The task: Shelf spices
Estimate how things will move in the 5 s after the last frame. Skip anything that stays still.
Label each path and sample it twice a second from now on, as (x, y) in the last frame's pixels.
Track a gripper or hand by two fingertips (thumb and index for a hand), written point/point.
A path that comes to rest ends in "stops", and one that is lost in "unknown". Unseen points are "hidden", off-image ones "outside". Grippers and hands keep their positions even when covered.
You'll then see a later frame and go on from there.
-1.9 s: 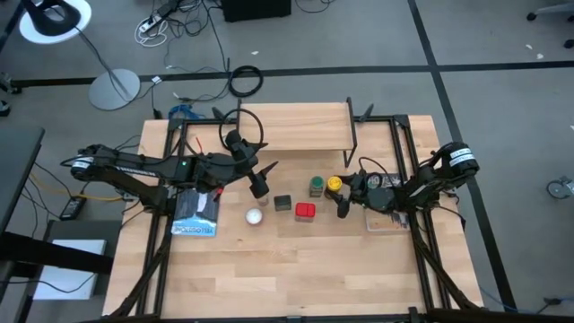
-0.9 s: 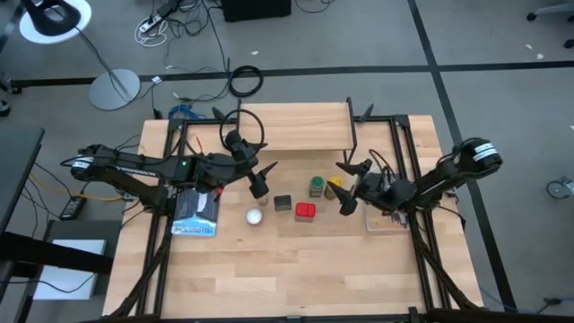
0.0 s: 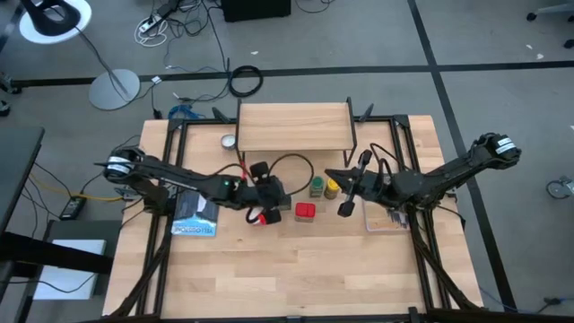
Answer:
clear spice jar with pink contents: hidden hidden hidden hidden hidden hidden hidden hidden hidden (273, 196) (254, 245)
robot's left gripper: (282, 184)/(283, 191) (277, 182)/(277, 182) (277, 185)/(278, 188) (259, 189)/(261, 201) (262, 189)/(264, 204) (262, 188)/(265, 205) (264, 192)/(265, 201) (260, 189)/(261, 197) (269, 177)/(270, 187) (274, 181)/(272, 193) (255, 239)/(248, 248)

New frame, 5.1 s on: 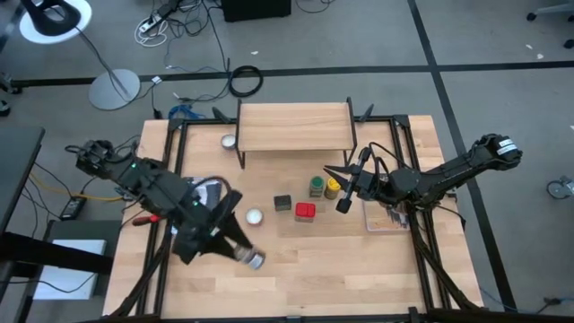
clear spice jar with pink contents: (249, 257) (222, 296) (259, 263) (287, 172) (300, 131) (307, 130) (309, 152) (289, 123) (270, 105) (261, 103) hidden
robot's left gripper: (249, 249)/(241, 258) (215, 298)/(209, 298) (256, 266)/(249, 274) (285, 160)/(288, 174) (293, 114)/(298, 125) (299, 120)/(300, 132) (305, 145)/(306, 158) (280, 102)/(287, 113) (266, 101)/(272, 110) (250, 95)/(256, 102) (255, 106)/(260, 113)

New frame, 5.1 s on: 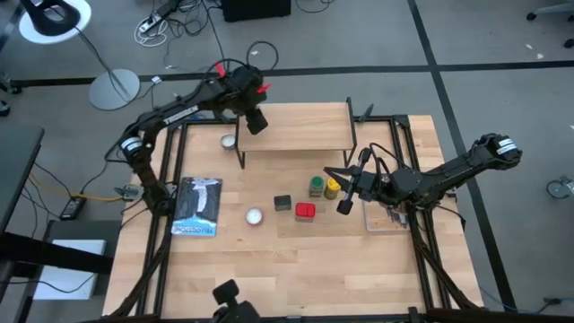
robot's left gripper: (256, 107)/(260, 114) (253, 96)/(257, 103) (250, 102)/(254, 109) (250, 102)/(254, 109) (249, 103)/(253, 110) (249, 103)/(253, 111) (250, 103)/(254, 111) (249, 101)/(256, 113) (255, 97)/(262, 110) (283, 116)/(286, 132) (284, 169)/(285, 182)

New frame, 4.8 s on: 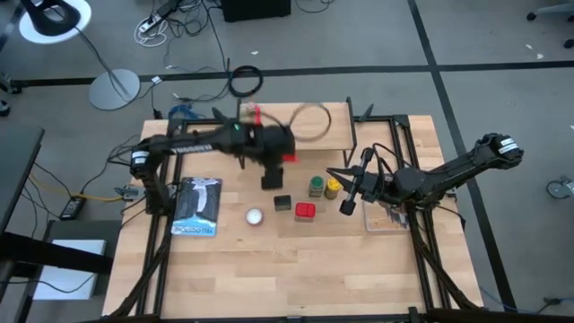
robot's left gripper: (282, 154)/(283, 168) (286, 175)/(288, 189) (280, 189)/(282, 203) (282, 192)/(285, 210) (281, 190)/(284, 208) (281, 195)/(282, 208) (281, 199)/(282, 206) (282, 199)/(283, 207) (288, 184)/(288, 192) (280, 135)/(281, 143) (269, 111)/(271, 118)
robot's right gripper: (327, 169)/(327, 168) (327, 168)/(328, 167) (328, 168)/(329, 165) (329, 174)/(334, 161) stops

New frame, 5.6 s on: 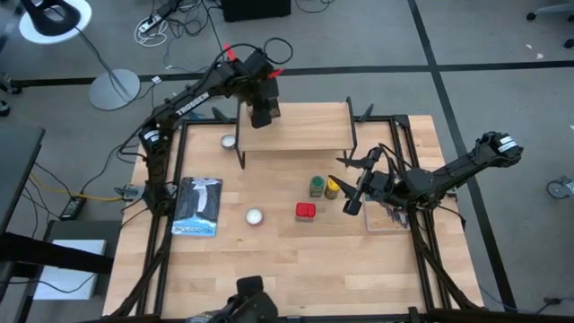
robot's left gripper: (268, 103)/(269, 110) (269, 102)/(270, 109) (269, 102)/(270, 109) (268, 100)/(271, 110) (273, 96)/(276, 109) (273, 101)/(275, 110) (269, 105)/(269, 106) (267, 107)/(267, 109) (272, 105)/(273, 107) (276, 111)/(276, 113) (270, 112)/(270, 113)

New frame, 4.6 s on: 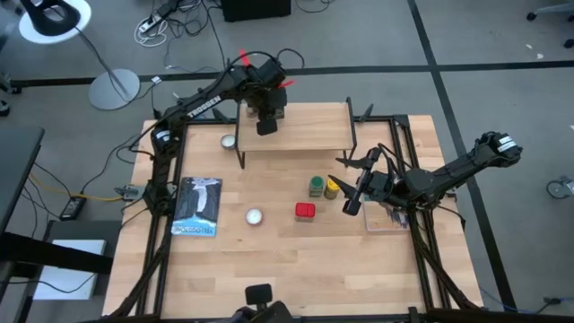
gloved hand: outside (248, 319)/(243, 304) (251, 320)/(242, 311) (271, 315)/(266, 301) (274, 310)/(271, 293) (270, 308)/(268, 289) (269, 307)/(266, 288) (274, 314)/(272, 296) outside outside outside
robot's left gripper: (273, 114)/(273, 115) (269, 111)/(269, 112) (267, 115)/(267, 116) (287, 109)/(287, 109) (294, 103)/(295, 108) (291, 100)/(291, 106) (287, 100)/(288, 105) (290, 102)/(292, 107) (309, 114)/(310, 125) (307, 164)/(307, 176) (326, 188)/(328, 201)
robot's right gripper: (330, 175)/(337, 159) (330, 175)/(337, 159) (330, 175)/(337, 159) (329, 175)/(336, 159) (329, 175)/(336, 159) (329, 175)/(336, 159) (329, 175)/(336, 159) (329, 175)/(336, 159) (328, 174)/(335, 158) (336, 166)/(345, 153) (339, 165)/(347, 153)

